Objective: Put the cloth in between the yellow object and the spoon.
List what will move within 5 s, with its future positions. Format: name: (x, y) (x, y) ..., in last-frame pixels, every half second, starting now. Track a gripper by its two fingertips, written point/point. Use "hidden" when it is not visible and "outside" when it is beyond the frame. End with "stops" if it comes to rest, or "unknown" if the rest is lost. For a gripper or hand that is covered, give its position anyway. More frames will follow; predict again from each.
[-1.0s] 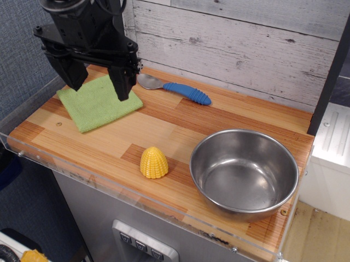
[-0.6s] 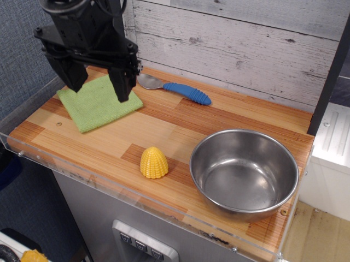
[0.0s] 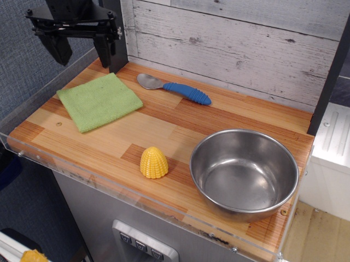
green cloth: (100, 102) (100, 102) (100, 102) (103, 102) (108, 102) (113, 106) (124, 111) (157, 116) (189, 121) (198, 125) (197, 132)
blue-handled spoon: (174, 89) (174, 89) (174, 89) (174, 89) (174, 89) (174, 89) (174, 89) (182, 89) (189, 89) (195, 92) (195, 92)
black robot gripper: (64, 65)/(106, 67) (60, 74)/(99, 75) (65, 85)/(99, 84) (75, 95)/(109, 95) (91, 102)/(124, 103) (96, 106)/(128, 108) (107, 111)/(139, 114) (139, 116)/(173, 122) (172, 121)/(206, 130) (182, 122)/(216, 132) (181, 111)/(215, 121)

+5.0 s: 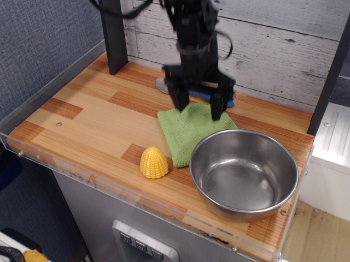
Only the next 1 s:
black robot gripper: (181, 111)/(215, 121) (183, 80)/(222, 89) (185, 66)/(225, 75)

